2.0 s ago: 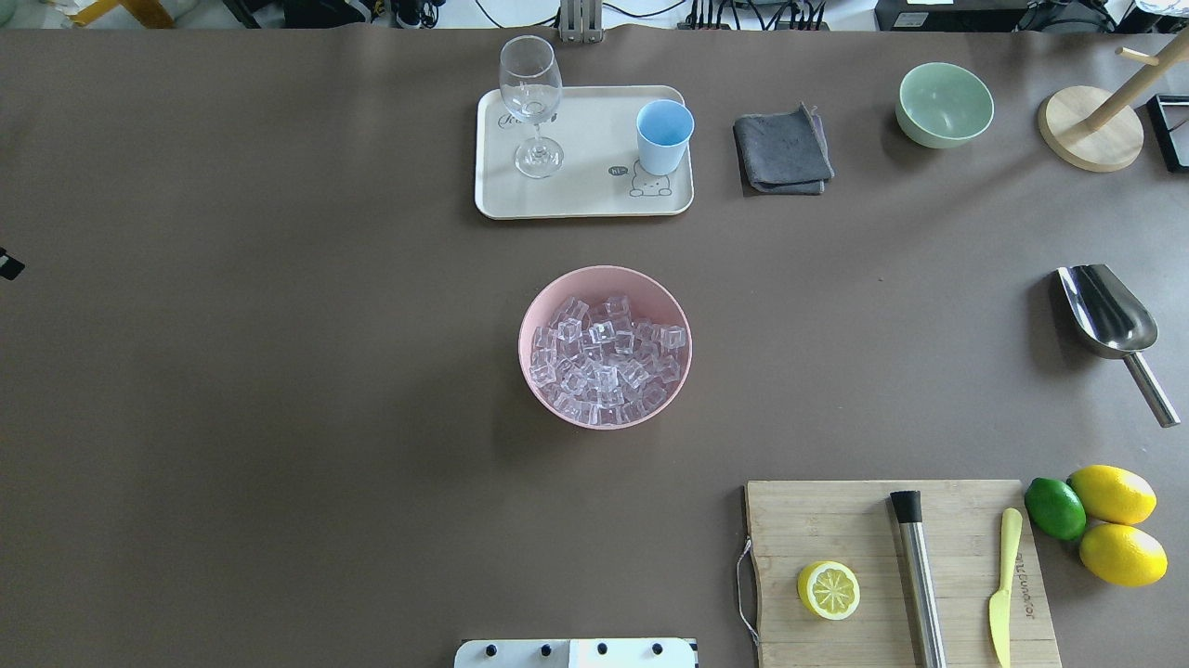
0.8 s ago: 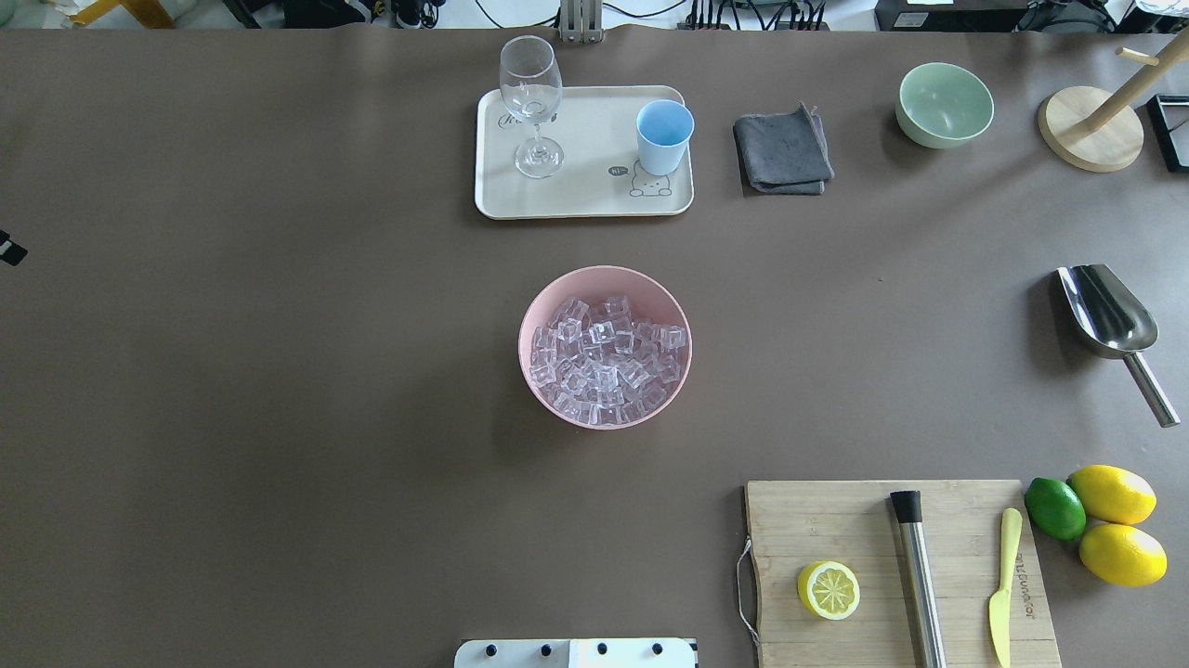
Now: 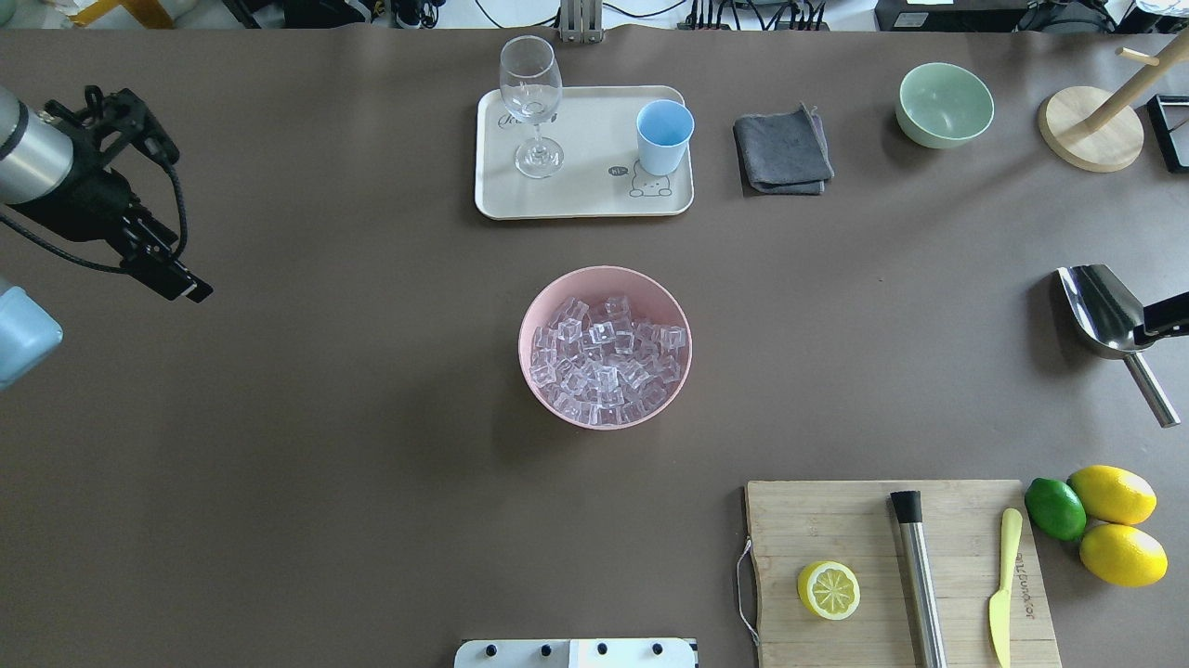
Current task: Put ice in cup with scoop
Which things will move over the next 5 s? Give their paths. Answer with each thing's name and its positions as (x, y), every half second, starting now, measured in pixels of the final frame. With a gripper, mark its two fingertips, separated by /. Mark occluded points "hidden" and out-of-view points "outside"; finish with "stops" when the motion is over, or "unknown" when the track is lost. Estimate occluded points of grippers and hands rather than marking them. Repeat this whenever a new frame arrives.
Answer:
metal scoop: (1115, 330) (1115, 330) (1115, 330) (1115, 330) (1115, 330) (1117, 329) (1114, 302) (1084, 261) (1040, 217) (1006, 193) (865, 288)
robot's left gripper: (176, 246)/(205, 293) (303, 300)/(314, 359) (397, 325)/(397, 389) (446, 346)/(444, 412) (492, 357)/(492, 426) (500, 337)/(502, 404) (496, 312)/(498, 375) (509, 313)/(510, 376) (521, 333)/(520, 398) stops
robot's right gripper: (1136, 338)/outside (1131, 378)/outside (1113, 396)/(1170, 398) (1122, 408)/(1171, 405) (1128, 413)/(1169, 410) (1131, 413)/(1160, 411) (1130, 407)/(1145, 406) (1153, 324)/(1171, 321) (1126, 286)/(1143, 279) (1007, 268)/(1018, 253) (959, 335)/(964, 316)

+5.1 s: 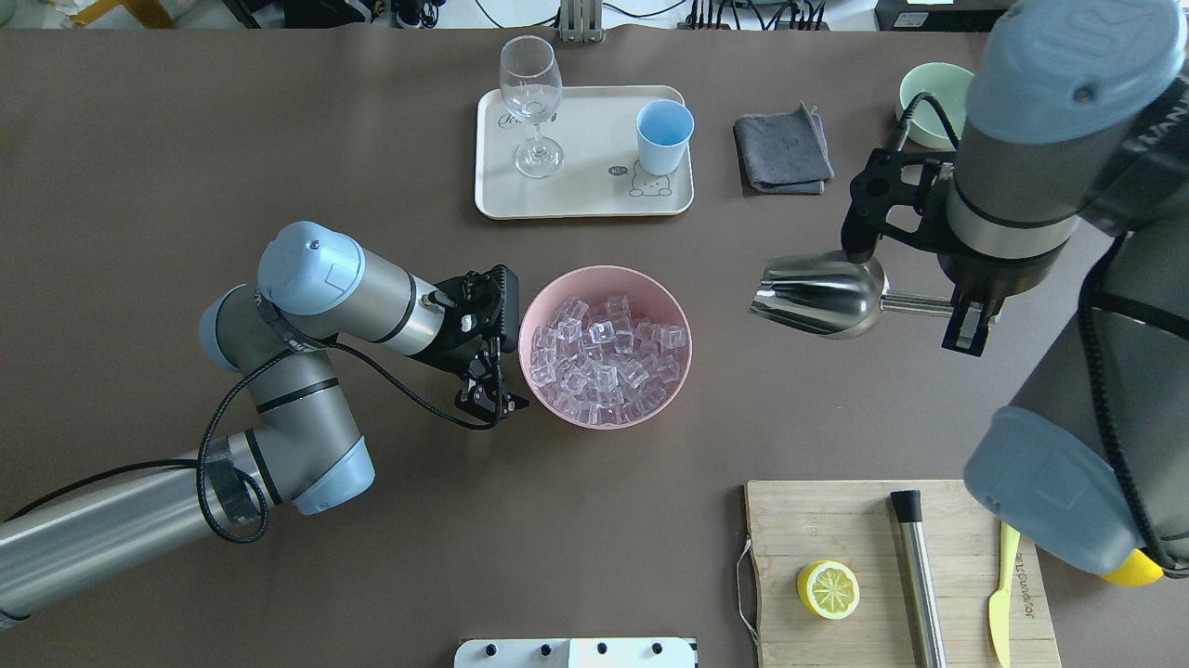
metal scoop: (849, 299) (837, 332) (779, 321) (724, 325) (694, 338) (681, 347) (675, 354) (671, 361) (669, 366) (659, 368) (657, 356)
robot's right gripper: (955, 341)/(961, 322) (920, 331)/(923, 310) (861, 307)/(863, 285) (801, 312)/(802, 291) (774, 316)/(774, 297) (766, 328)/(765, 309) (766, 335)/(766, 316) (765, 349)/(766, 330) (770, 367)/(772, 348) (750, 373)/(753, 355) (755, 375)/(759, 357)

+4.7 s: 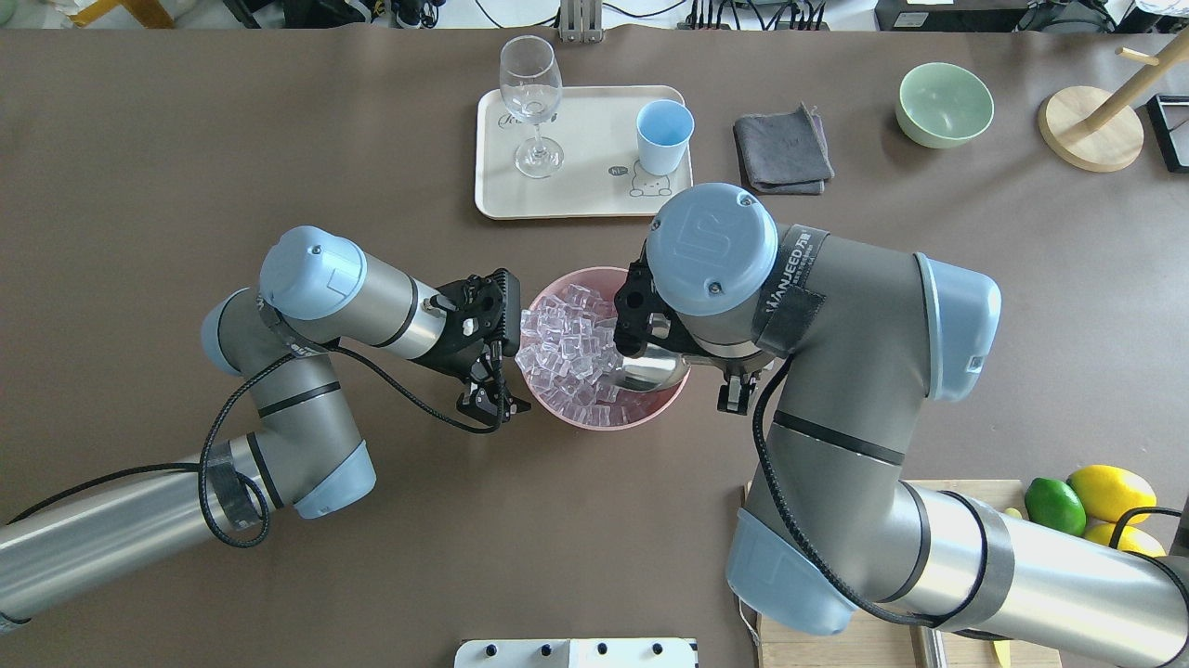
metal scoop: (656, 369) (657, 350) (657, 336) (654, 330) (652, 324) (657, 314) (664, 304) (709, 248) (736, 168) (730, 134) (726, 139)
small heap of ice cubes: (582, 340) (584, 330) (585, 322) (586, 314) (591, 304) (598, 289) (606, 275) (657, 214) (692, 134) (691, 108) (689, 121)
clear ice cube: (552, 317) (549, 316) (547, 313) (544, 308) (540, 296) (530, 271) (524, 256) stops
robot's left gripper: (524, 342)/(523, 407) (524, 342)/(524, 407) (527, 341)/(526, 406) (529, 340)/(528, 405) (530, 340)/(529, 405) (528, 341)/(527, 406) (526, 342)/(525, 406) (526, 341)/(526, 406) (528, 337)/(528, 403) (525, 330)/(526, 397) (519, 317)/(520, 384)
robot's right gripper: (748, 376)/(751, 359) (757, 373)/(761, 356) (751, 370)/(756, 353) (747, 368)/(752, 352) (723, 361)/(730, 346) (734, 366)/(742, 351) (750, 359)/(759, 344) (784, 313)/(796, 302) (787, 242)/(800, 232) (776, 204)/(789, 195) (773, 220)/(786, 212)

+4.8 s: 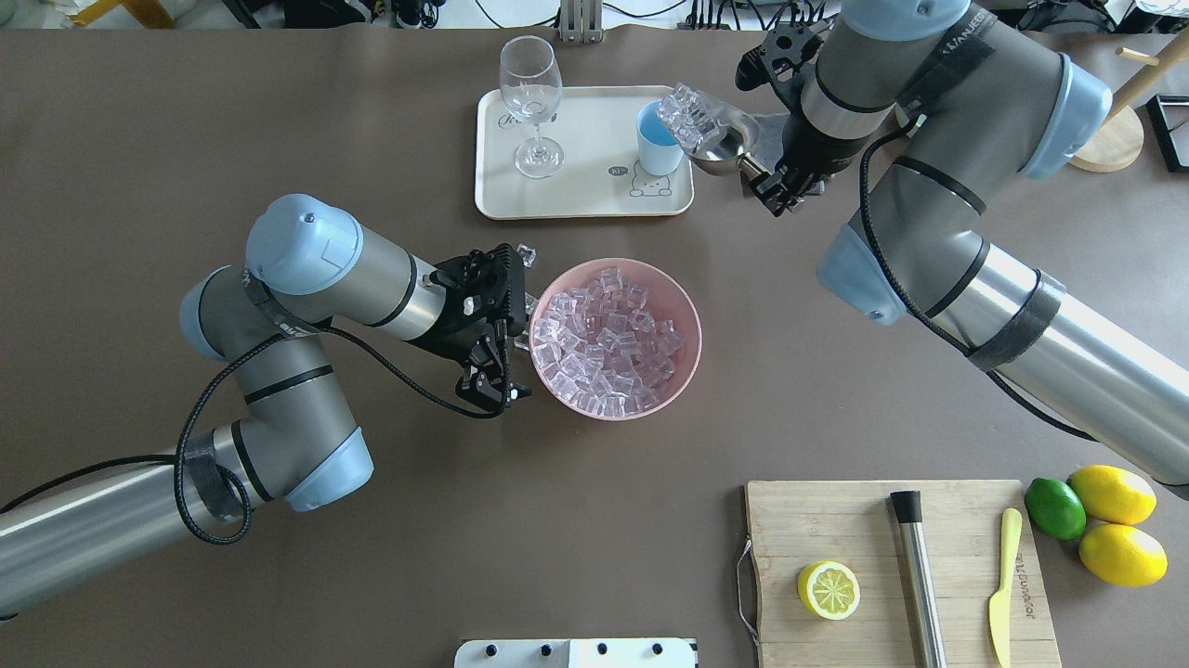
metal scoop: (726, 139) (726, 139) (726, 139) (727, 137) (729, 130) (731, 120) (733, 109) (739, 120) (741, 129) (842, 147) (946, 156)
small heap of ice cubes: (689, 119) (689, 123) (689, 127) (688, 129) (685, 125) (681, 120) (675, 118) (668, 123) (661, 128) stops
robot's left gripper: (522, 325)/(523, 392) (511, 301)/(513, 369) (450, 289)/(455, 356) (349, 269)/(366, 328) (249, 256)/(283, 296) (111, 173)/(160, 197) outside outside outside outside outside
robot's right gripper: (772, 211)/(785, 203) (775, 223)/(788, 214) (786, 205)/(798, 195) (785, 187)/(798, 178) (792, 176)/(804, 165) (809, 142)/(821, 132) (805, 141)/(817, 130) (804, 141)/(817, 130) (825, 158)/(837, 146) (971, 194)/(985, 184) (1135, 280)/(1152, 276)

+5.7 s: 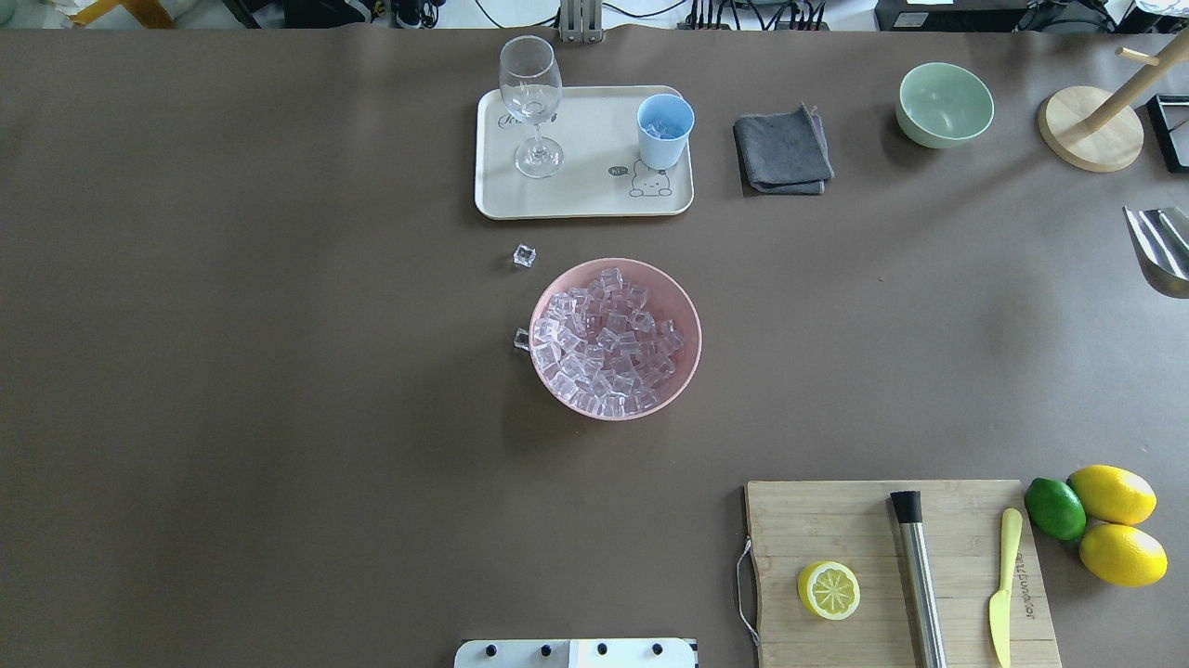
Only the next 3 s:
metal scoop: (1178, 269) (1141, 269) (1108, 276) (1085, 284) stops
robot's right gripper: outside (1164, 347)/(1180, 347) (1127, 349)/(1143, 349) (1109, 345)/(1144, 344) (1160, 329)/outside outside outside

